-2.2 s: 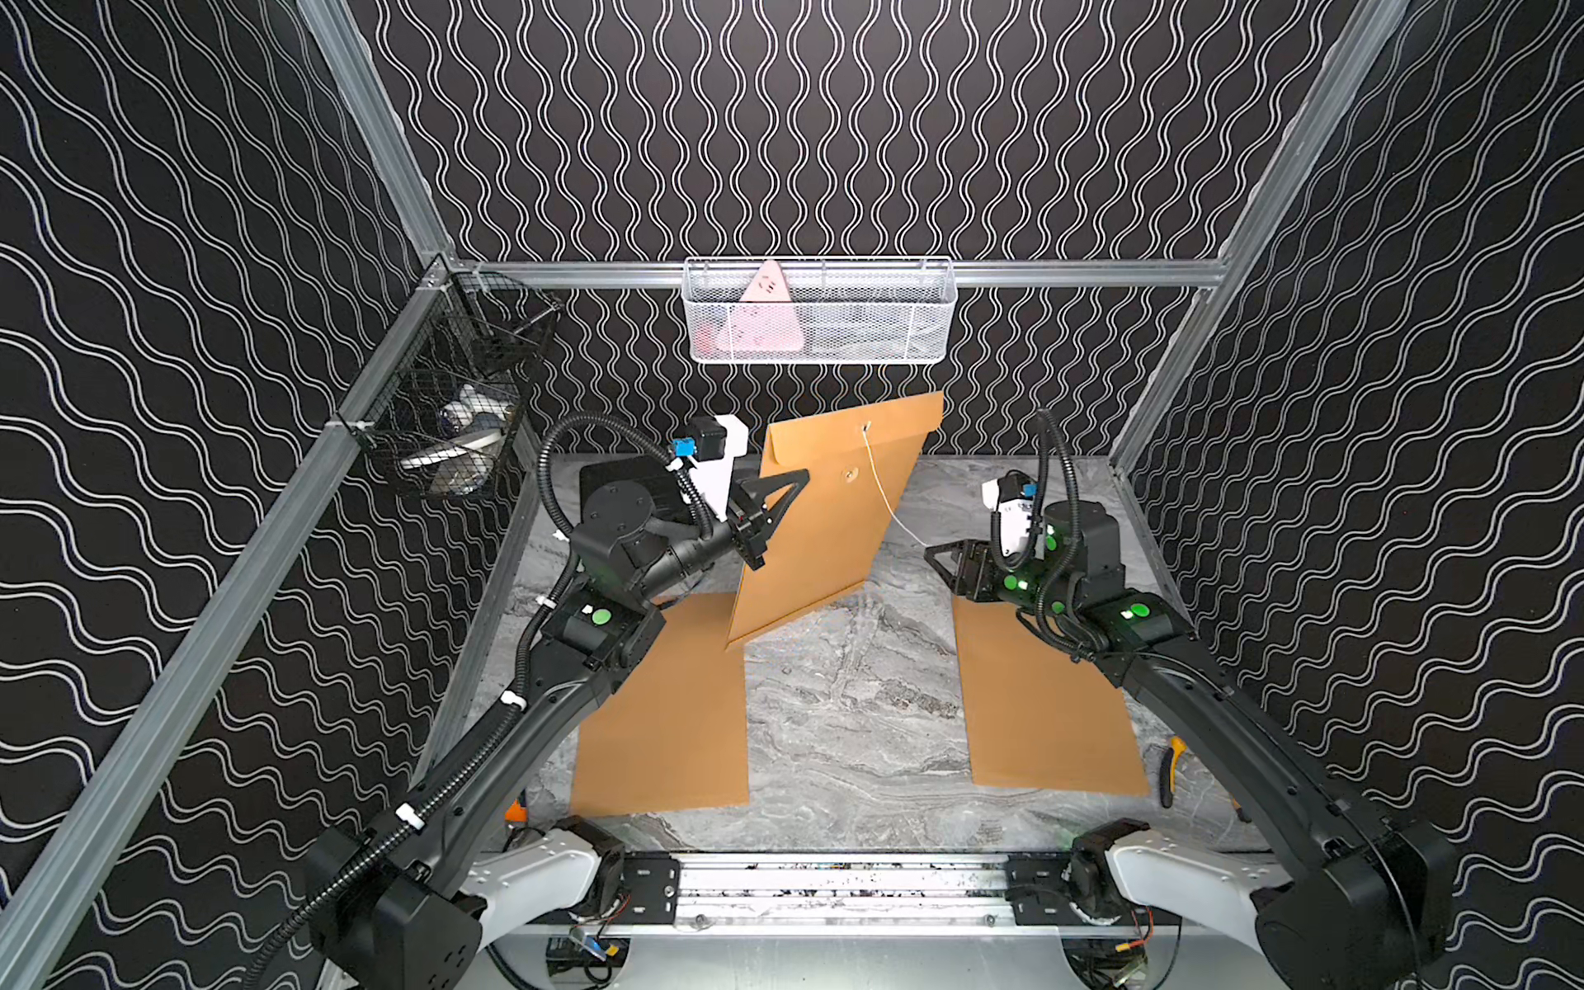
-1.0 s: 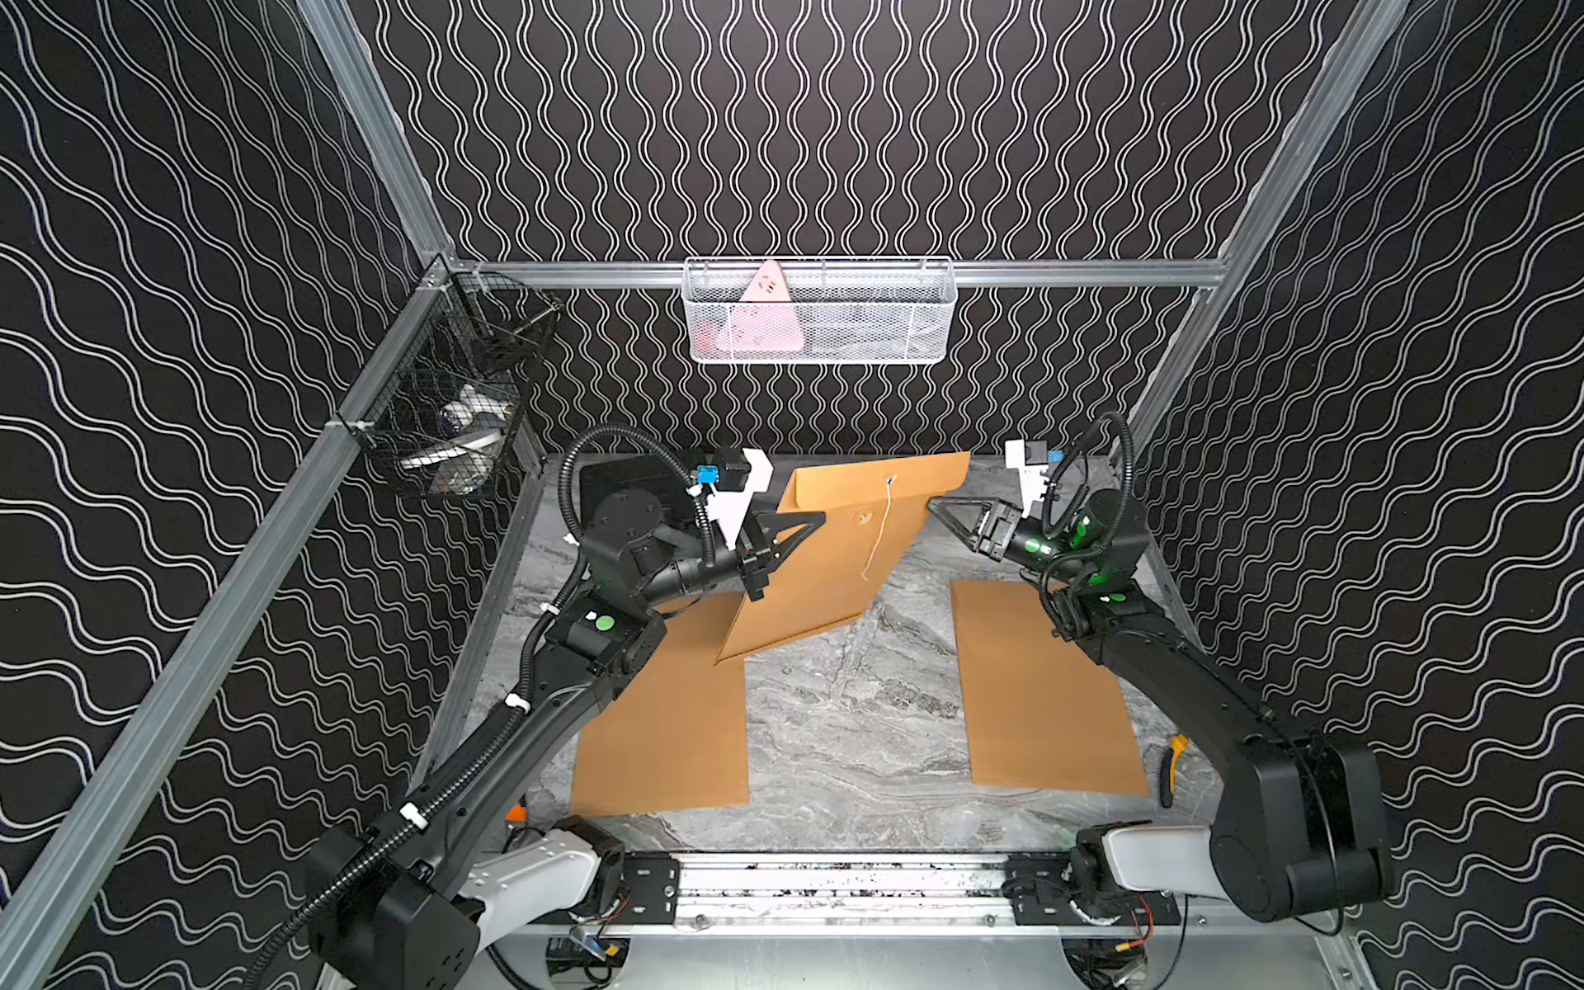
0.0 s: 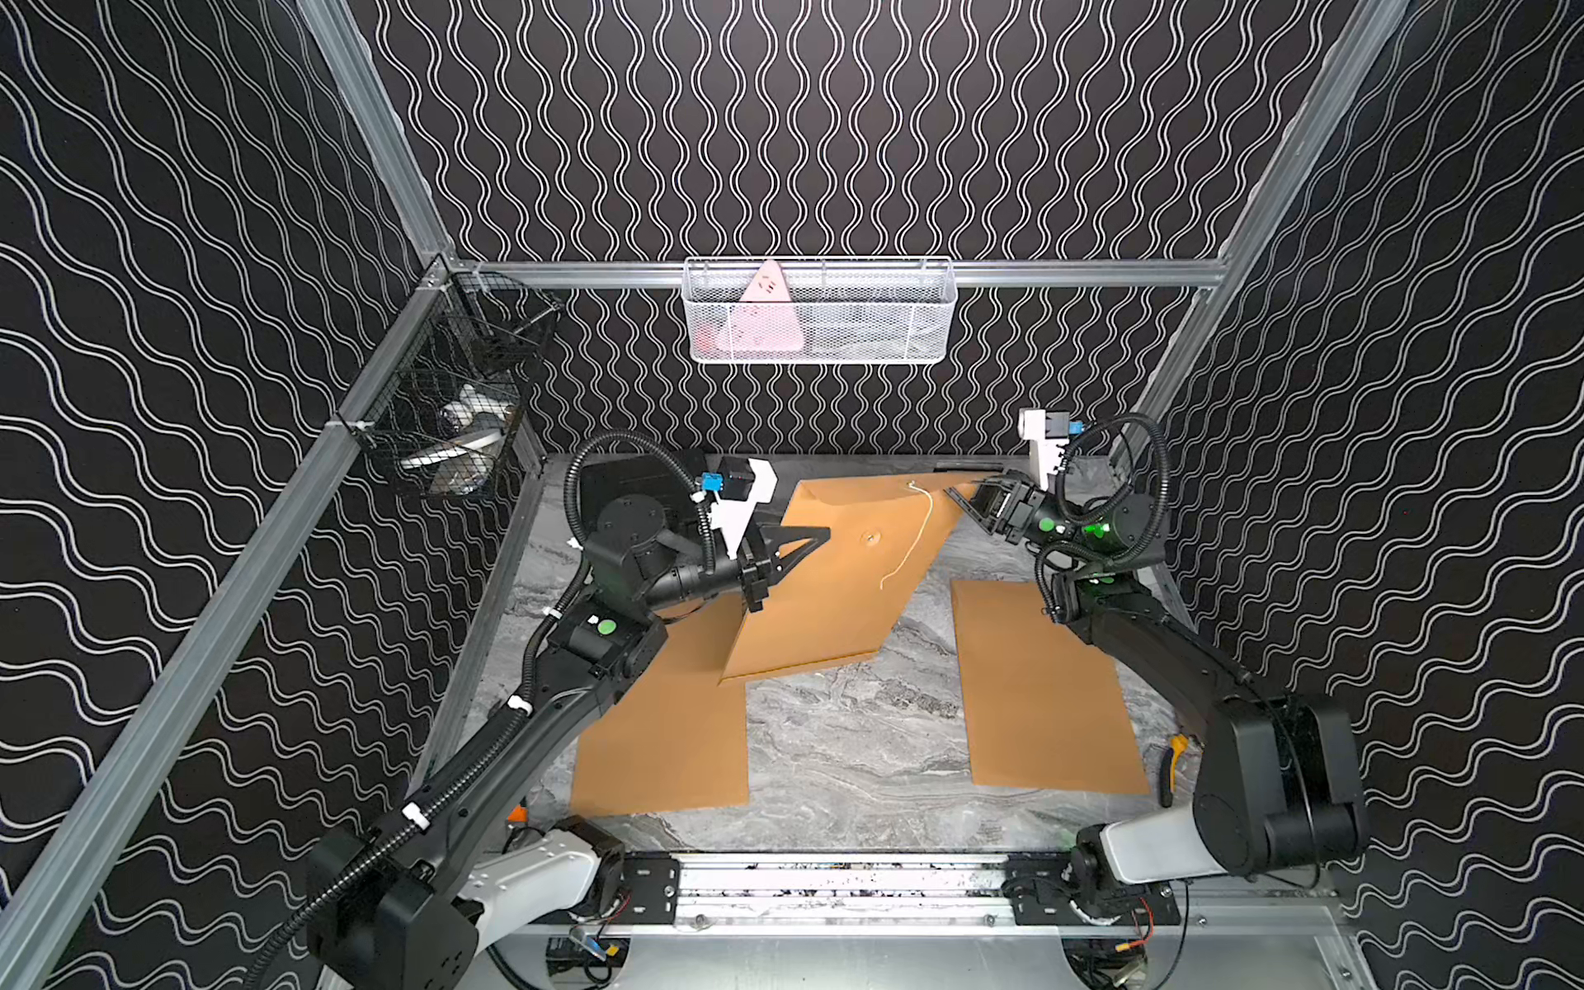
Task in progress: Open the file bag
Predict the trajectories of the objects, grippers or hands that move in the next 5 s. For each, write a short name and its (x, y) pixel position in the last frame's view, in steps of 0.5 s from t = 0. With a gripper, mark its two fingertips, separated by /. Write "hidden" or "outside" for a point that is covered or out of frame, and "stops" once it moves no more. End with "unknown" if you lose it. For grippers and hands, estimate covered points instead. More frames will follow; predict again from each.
brown string-tie file bag: (841, 577) (847, 579) (853, 580) (857, 583) (859, 587) (862, 591) (865, 590) (860, 578) (849, 560) (846, 545) (846, 540)
robot's left gripper: (828, 532)/(829, 533) (830, 537)/(830, 538) (830, 532)/(831, 533) (830, 531)/(830, 532) (830, 534)/(831, 535) (822, 514)/(834, 534) (834, 489)/(843, 504) (832, 498)/(832, 499) (794, 468)/(794, 468) (787, 456)/(787, 457) (786, 457)/(787, 458)
robot's right gripper: (943, 476)/(938, 467) (950, 470)/(940, 461) (952, 473)/(943, 463) (953, 479)/(948, 466) (949, 482)/(949, 481) (946, 490)/(946, 489) (937, 498)/(937, 498) (936, 500)/(936, 499) (934, 515)/(940, 504) (923, 523)/(929, 511) (916, 521)/(925, 509)

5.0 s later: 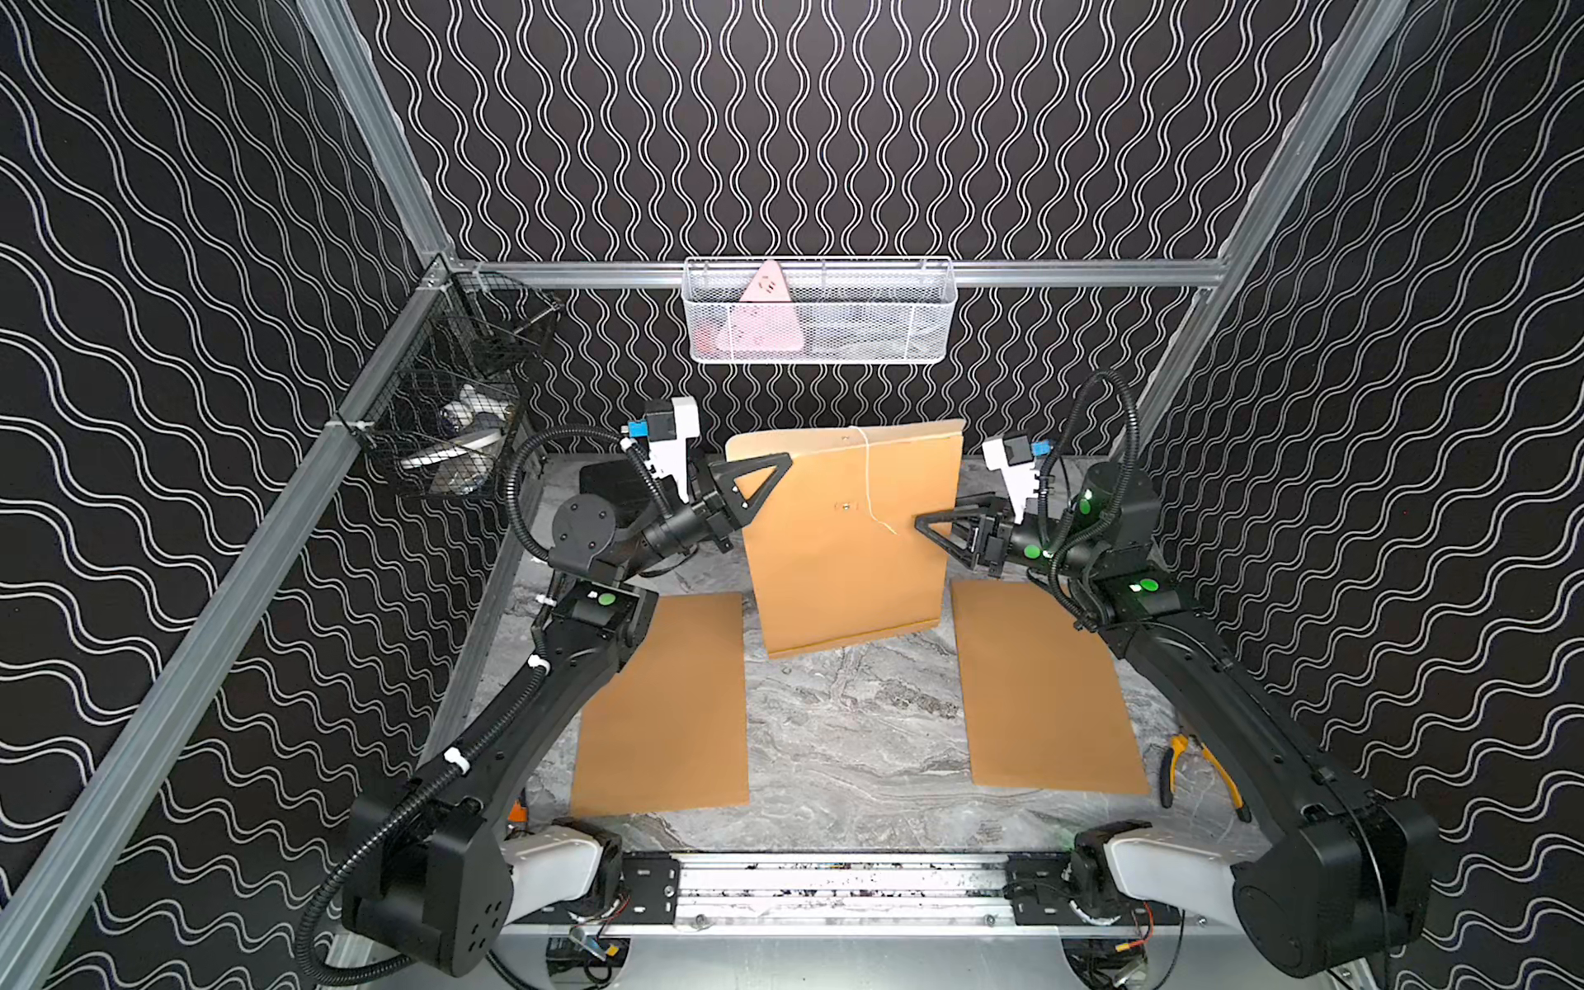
brown string-tie file bag: (846, 540) (853, 547) (864, 572) (875, 606) (880, 646) (874, 666) (867, 678) (861, 681) stops
robot's left gripper: (786, 457)/(787, 458) (780, 455)/(780, 456) (747, 465)/(760, 475) (711, 486)/(731, 490) (700, 508)/(724, 514) (700, 513)/(725, 520) stops
robot's right gripper: (916, 521)/(925, 509) (922, 518)/(922, 518) (923, 537)/(924, 537) (927, 574)/(927, 574) (926, 607)/(926, 607) (922, 627)/(922, 627) (920, 639)/(921, 639) (916, 641)/(917, 641) (912, 644)/(912, 644) (907, 650)/(911, 652) (907, 651)/(918, 656)

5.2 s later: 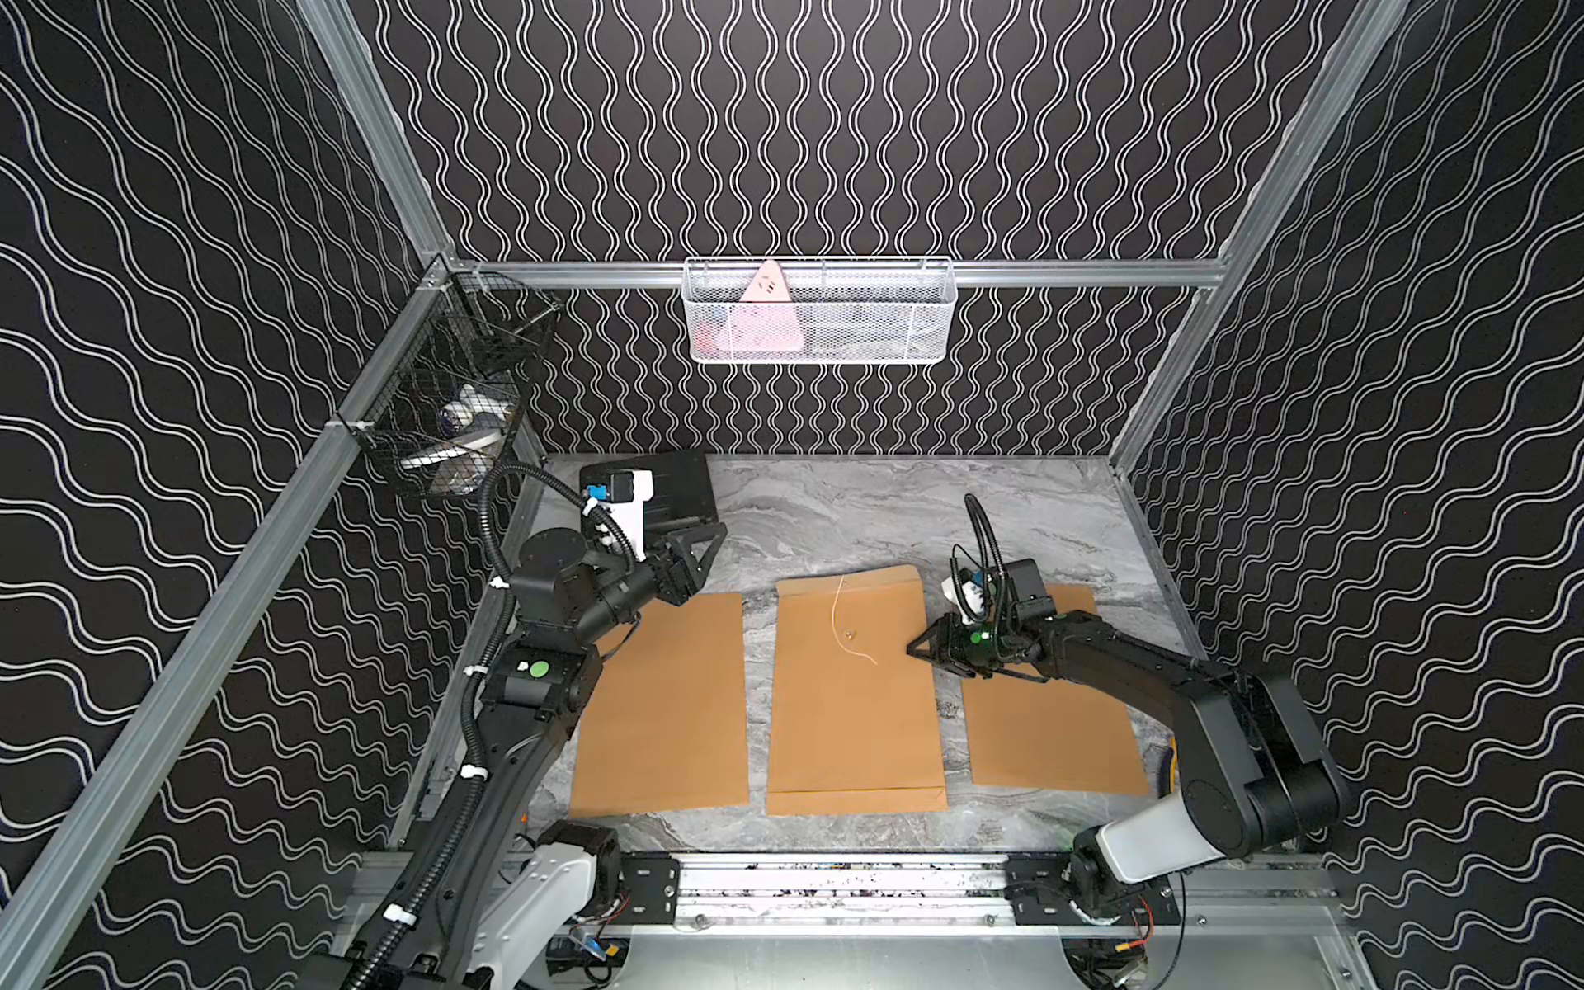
robot's left gripper: (699, 522)/(725, 528) (699, 522)/(725, 528) (693, 528)/(722, 532) (655, 581)/(695, 576) (616, 614)/(654, 601) (606, 638)/(642, 623) (592, 652)/(628, 636) (583, 661)/(619, 644) stops
robot's right gripper: (908, 650)/(919, 657) (911, 652)/(927, 660) (919, 644)/(938, 652) (851, 652)/(876, 658) (775, 662)/(802, 671) (725, 676)/(753, 685) (721, 686)/(750, 694) (720, 689)/(749, 697) (716, 687)/(745, 695) (710, 682)/(738, 691) (708, 680)/(729, 687)

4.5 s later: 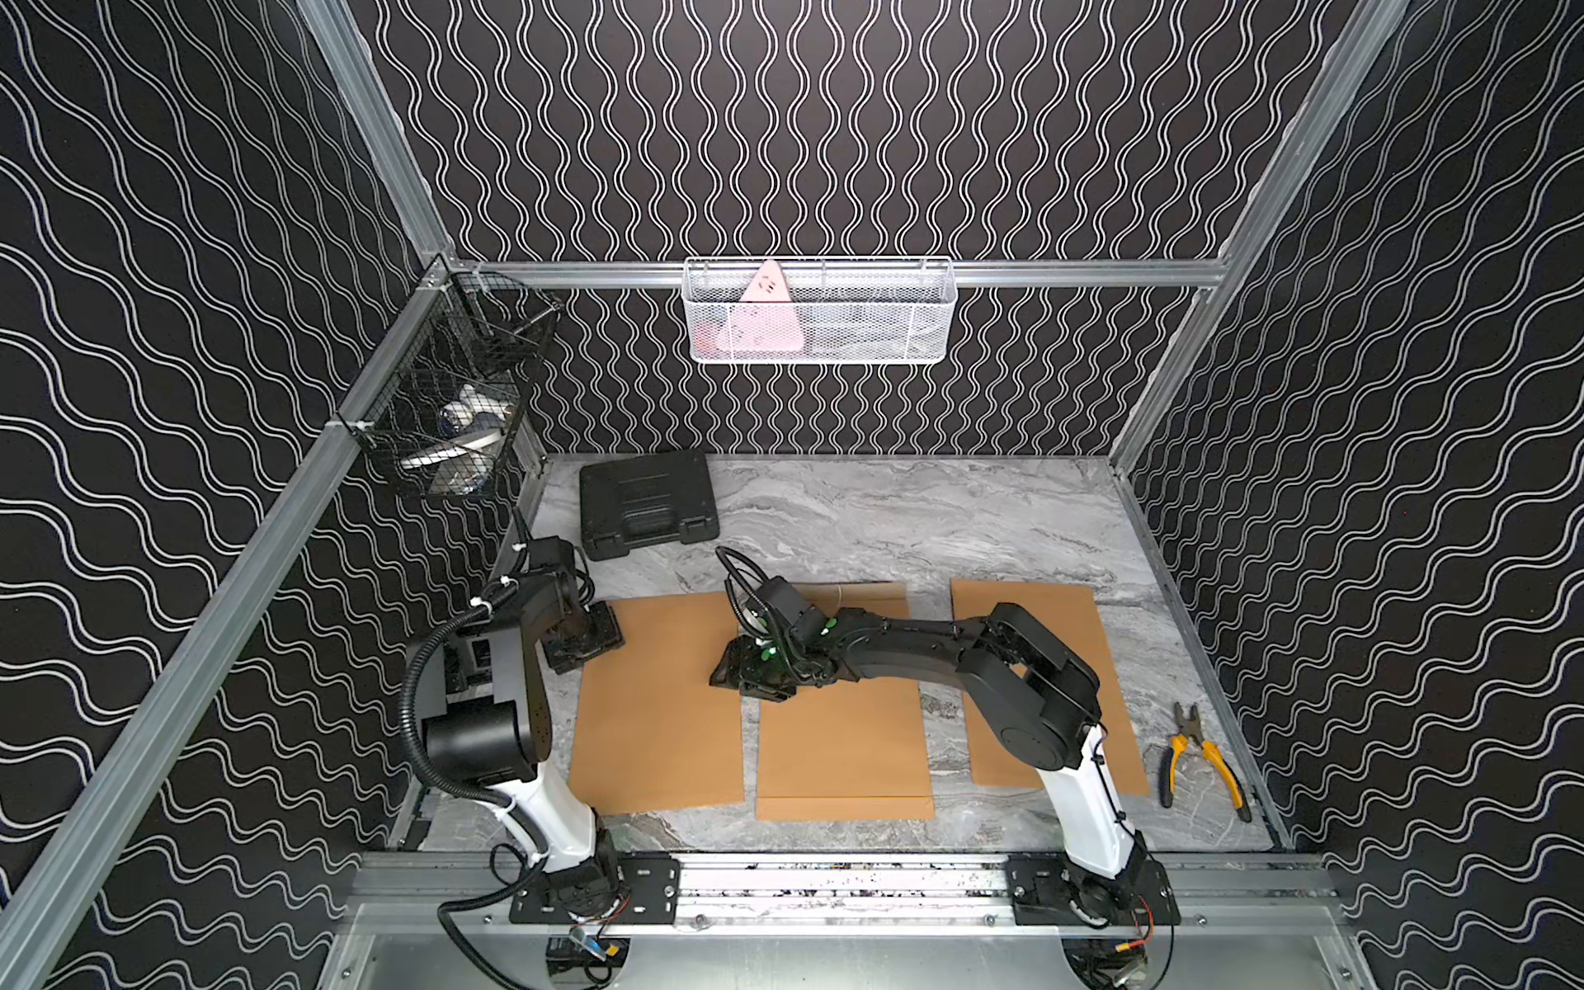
brown string-tie file bag: (658, 700) (656, 700) (656, 700) (658, 694) (663, 683) (665, 676) (668, 671) stops
robot's left gripper: (585, 665)/(620, 649) (586, 665)/(620, 649) (586, 664)/(620, 649) (586, 660)/(621, 644) (568, 589)/(609, 569) (589, 548)/(631, 528) (667, 531)/(710, 518) (680, 527)/(721, 516) (685, 527)/(719, 519) stops
robot's right gripper: (710, 682)/(738, 691) (708, 680)/(729, 687) (713, 683)/(729, 688) (726, 683)/(727, 683) (723, 659)/(723, 659) (716, 645)/(717, 645) stops

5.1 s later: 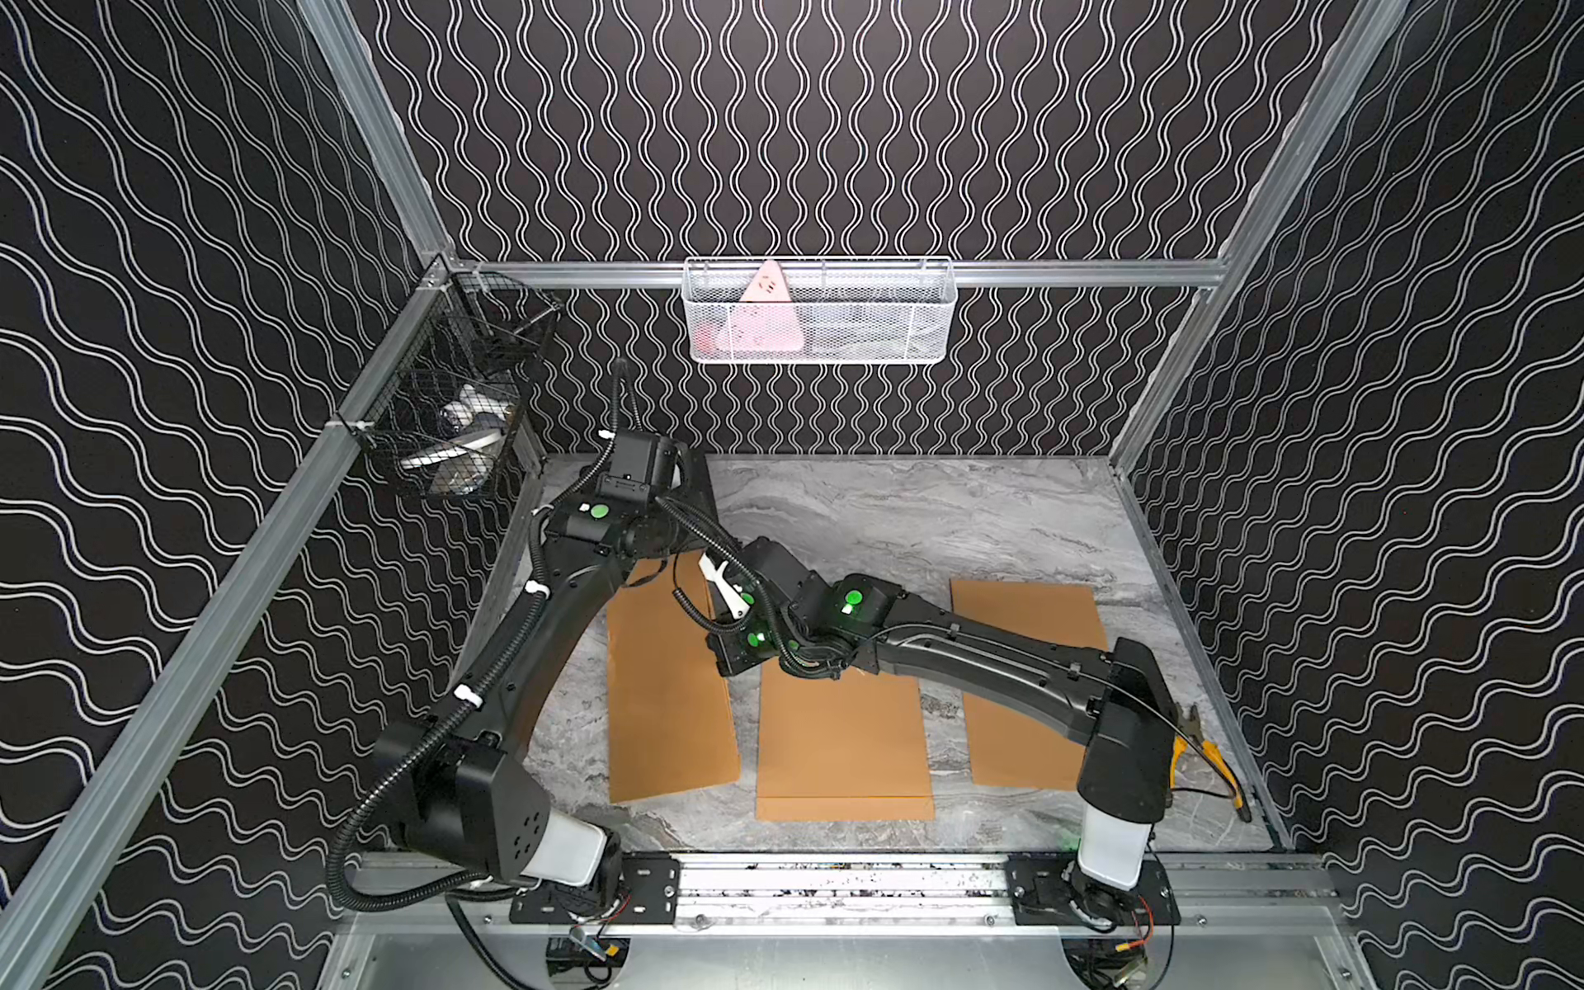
brown string-tie file bag: (671, 663) (675, 662) (674, 652) (676, 634) (683, 619) (651, 643) (688, 599) (737, 544) (786, 525) (811, 522) (820, 526)
robot's left gripper: (692, 525)/(704, 523) (695, 524)/(696, 523) (690, 516)/(692, 516) (681, 501)/(682, 501) (667, 488)/(668, 487) (667, 493)/(668, 493) (681, 461)/(682, 461) (718, 442)/(719, 443) (758, 451)/(759, 452) (771, 457)/(771, 458) (775, 455)/(776, 457)
robot's right gripper: (708, 642)/(708, 642) (706, 642)/(707, 642) (701, 640)/(704, 639) (689, 650)/(713, 639) (694, 660)/(728, 643) (703, 640)/(739, 621) (780, 562)/(816, 553) (842, 519)/(876, 516) (893, 486)/(922, 483) (910, 473)/(928, 462) (910, 471)/(917, 453)

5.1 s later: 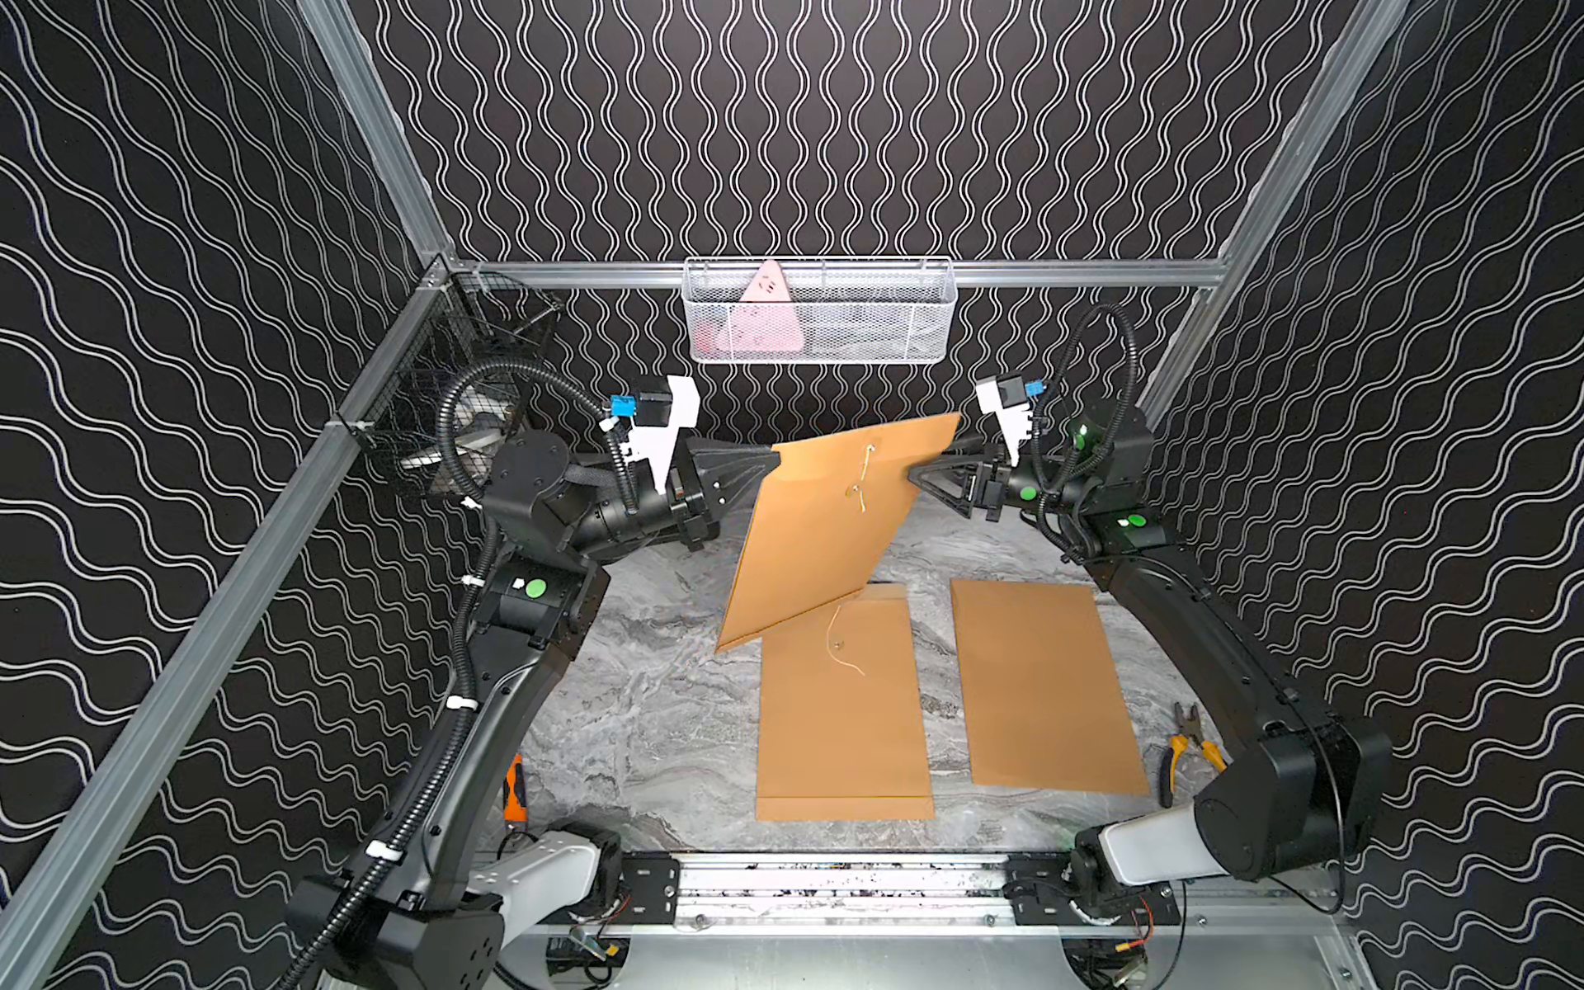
brown string-tie file bag: (822, 527) (839, 527) (840, 530) (843, 524) (842, 525) (824, 520) (795, 507) stops
robot's right gripper: (910, 472)/(916, 455) (916, 474)/(918, 470) (918, 473)/(919, 473) (923, 470)/(923, 470) (923, 471)/(923, 470) (922, 473)/(923, 467) (936, 486)/(948, 481) (845, 505)/(855, 500) (828, 493)/(838, 487) (824, 484)/(832, 478) (819, 482)/(825, 477)

